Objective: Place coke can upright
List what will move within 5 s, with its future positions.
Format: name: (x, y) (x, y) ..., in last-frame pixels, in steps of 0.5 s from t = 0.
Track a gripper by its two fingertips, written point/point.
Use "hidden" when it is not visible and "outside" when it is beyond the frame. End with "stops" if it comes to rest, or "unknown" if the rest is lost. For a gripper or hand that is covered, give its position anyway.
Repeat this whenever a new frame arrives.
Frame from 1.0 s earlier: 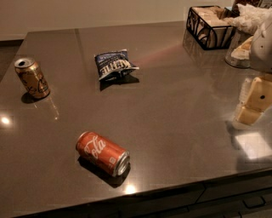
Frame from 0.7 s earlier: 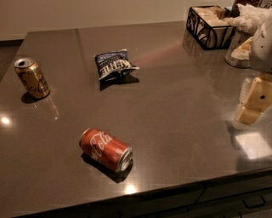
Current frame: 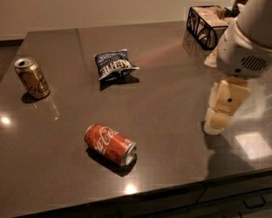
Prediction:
red coke can: (110, 145) (113, 142) (112, 143) (109, 146) (108, 148) (108, 148) (109, 146) (110, 140) (113, 124) (118, 111) (123, 101)
robot gripper: (212, 131)/(214, 96) (172, 136)/(176, 101) (134, 148)/(143, 109) (102, 161)/(117, 119) (86, 167)/(110, 123) (80, 171)/(109, 127) (84, 163)/(104, 129) (87, 148)/(100, 124) (88, 126)/(101, 106) (97, 110)/(109, 89) (105, 99)/(122, 77)

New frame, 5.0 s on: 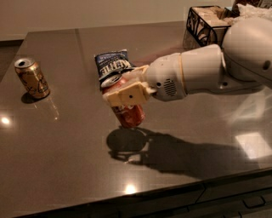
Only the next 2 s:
red coke can: (123, 101) (131, 100) (136, 99) (137, 98) (138, 97)
robot gripper: (105, 99)/(122, 77) (116, 100)/(132, 77) (122, 100)/(138, 77) (124, 98)/(141, 77) (126, 96)/(144, 77)

